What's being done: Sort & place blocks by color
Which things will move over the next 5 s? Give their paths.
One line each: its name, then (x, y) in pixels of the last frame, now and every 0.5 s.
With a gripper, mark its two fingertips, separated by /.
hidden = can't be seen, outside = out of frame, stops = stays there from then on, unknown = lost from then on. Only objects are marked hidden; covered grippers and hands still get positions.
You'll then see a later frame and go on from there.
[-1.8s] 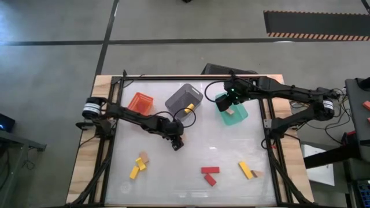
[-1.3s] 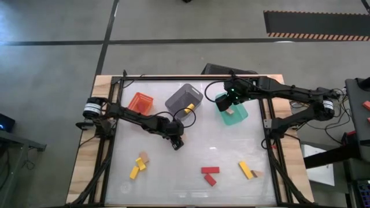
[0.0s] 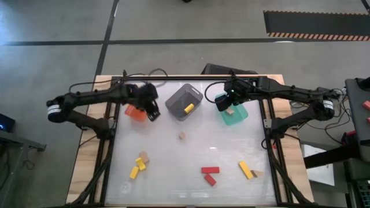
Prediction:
robot's left gripper: (153, 107)/(156, 111) (140, 99)/(144, 101) (138, 103)/(141, 106) (138, 103)/(141, 106) (138, 103)/(142, 106) (142, 100)/(146, 103) (148, 95)/(152, 97) (148, 89)/(151, 91) stops
robot's right gripper: (220, 102)/(224, 100) (219, 105)/(224, 103) (219, 105)/(224, 103) (219, 105)/(224, 103) (219, 105)/(224, 103) (218, 112)/(222, 110) (203, 119)/(207, 118) (182, 129)/(185, 125) (176, 131)/(179, 127) (179, 134)/(184, 128) (180, 140)/(185, 133)

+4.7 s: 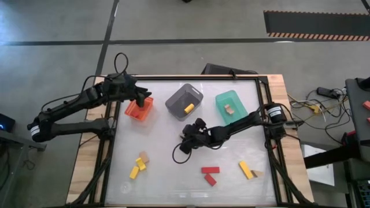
small wooden block: (182, 136) (182, 136) (182, 136) hidden hidden hidden hidden hidden hidden hidden (222, 102)
robot's left gripper: (148, 90)/(151, 93) (148, 90)/(151, 93) (148, 90)/(151, 93) (148, 90)/(151, 93) (148, 90)/(152, 92) (149, 88)/(152, 89) (151, 84)/(154, 85) (152, 84)/(154, 84) (152, 84)/(154, 84) (155, 92)/(158, 93) (159, 124)/(161, 124)
robot's right gripper: (180, 136)/(185, 129) (180, 140)/(185, 133) (181, 137)/(184, 133) (182, 135)/(185, 132) (205, 118)/(208, 116) (225, 102)/(229, 100) (225, 104)/(228, 101) (223, 103)/(226, 101) (222, 103)/(228, 100) (221, 97)/(226, 94) (222, 89)/(226, 87)

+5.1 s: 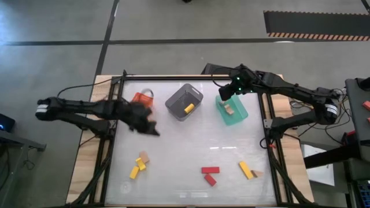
yellow block: (140, 164) (140, 164) (140, 164) (140, 164) (141, 164) (142, 166) hidden hidden hidden hidden (157, 158)
robot's left gripper: (156, 135)/(159, 136) (142, 167)/(148, 168) (142, 167)/(148, 166) (139, 165)/(145, 165) (139, 162)/(145, 163) (142, 170)/(148, 170) (143, 168)/(147, 174) (141, 166)/(146, 172) (143, 168)/(148, 174) (145, 172)/(145, 172) (158, 161)/(159, 162)
robot's right gripper: (222, 89)/(227, 87) (222, 91)/(227, 88) (222, 92)/(226, 89) (222, 93)/(225, 90) (221, 94)/(225, 91) (220, 96)/(224, 93) (220, 96)/(224, 93) (220, 96)/(224, 93) (220, 96)/(224, 93) (220, 96)/(224, 93) (217, 105)/(219, 101)

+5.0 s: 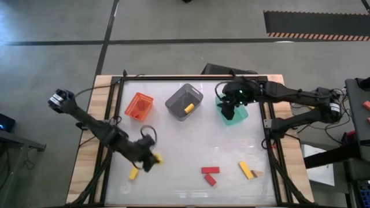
yellow block: (157, 158) (169, 124) (176, 120) (185, 123) (188, 122) (190, 119) (190, 115) (189, 107) (188, 99) stops
robot's left gripper: (158, 161)/(159, 162) (169, 121)/(169, 121) (175, 120)/(174, 120) (185, 122)/(184, 122) (187, 124)/(187, 124) (187, 120)/(187, 121) (166, 95)/(166, 97) (148, 84)/(147, 86) (144, 86)/(143, 88) stops
robot's right gripper: (217, 105)/(219, 101) (201, 121)/(200, 113) (191, 123)/(190, 113) (189, 127)/(188, 117) (190, 128)/(188, 121) (192, 129)/(190, 123) (191, 116)/(191, 110) (184, 101)/(186, 98) (185, 97)/(188, 95) stops

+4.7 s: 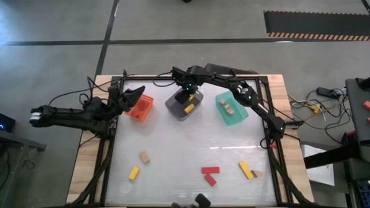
long wooden block: (144, 157) (144, 157) (144, 157) (144, 157) (144, 157) (144, 157) (144, 157) (144, 157) (144, 156) (151, 146) (160, 127)
robot's left gripper: (145, 87)/(144, 89) (145, 87)/(144, 89) (154, 94)/(154, 94) (169, 120)/(171, 119) (157, 145)/(161, 144) (146, 157)/(151, 156) (140, 156)/(148, 154) (139, 157)/(147, 155) (141, 157)/(146, 156) (152, 147)/(156, 148) (162, 114)/(164, 116)
robot's right gripper: (187, 97)/(189, 94) (186, 98)/(190, 94) (188, 93)/(192, 89) (194, 83)/(196, 78) (203, 84)/(205, 80) (204, 91)/(206, 86) (206, 92)/(207, 88) (206, 92)/(207, 88) (206, 92)/(207, 88) (201, 96)/(202, 93) (185, 96)/(184, 92)

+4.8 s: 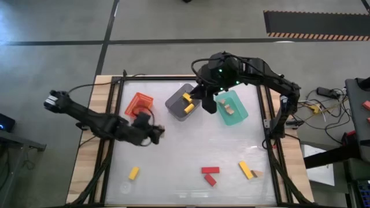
long wooden block: (161, 132) (160, 120) (159, 109) (158, 102) (159, 102) (160, 102) (171, 102) hidden hidden (228, 102) (230, 102)
robot's left gripper: (161, 128)/(164, 130) (157, 96)/(158, 100) (158, 97)/(159, 102) (159, 98)/(160, 103) (159, 98)/(160, 103) (158, 96)/(159, 104) (150, 91)/(151, 98) (149, 88)/(151, 95) stops
robot's right gripper: (192, 97)/(192, 94) (178, 98)/(178, 92) (169, 109)/(167, 99) (162, 108)/(160, 98) (161, 105)/(160, 100) (162, 105)/(161, 99) (183, 103)/(184, 99) (203, 100)/(206, 97) (216, 104)/(219, 102) (230, 105)/(233, 103) (229, 101)/(233, 99)

